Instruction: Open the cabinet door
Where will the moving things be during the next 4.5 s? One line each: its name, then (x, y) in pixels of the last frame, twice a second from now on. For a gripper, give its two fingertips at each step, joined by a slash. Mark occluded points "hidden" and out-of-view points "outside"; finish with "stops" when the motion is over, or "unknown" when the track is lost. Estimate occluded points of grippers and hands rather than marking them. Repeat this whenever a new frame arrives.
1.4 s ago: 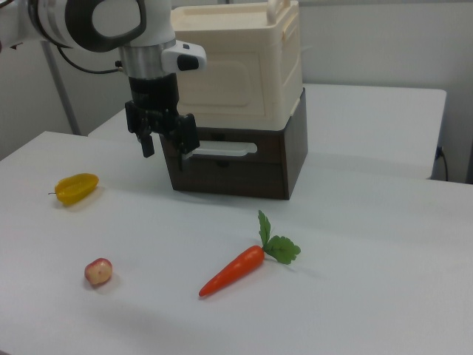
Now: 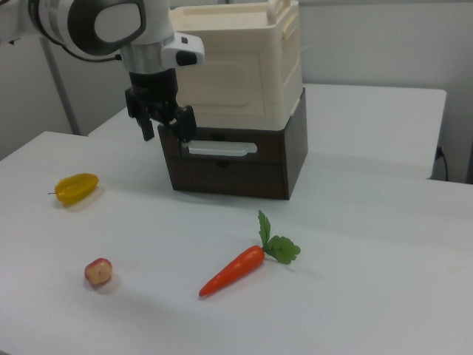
cream cabinet door with orange handle: (210, 84) (210, 84) (210, 84) (210, 84) (210, 84) (210, 84) (209, 87) (209, 91) (209, 94) (209, 96)
black robot gripper: (148, 140)/(183, 149) (136, 113)/(170, 124) (136, 97)/(166, 108) (144, 91)/(170, 100) (151, 89)/(168, 95) (158, 87)/(167, 90) (156, 95)/(162, 97) (150, 107)/(156, 110) (146, 123)/(165, 129) (143, 139)/(178, 150)

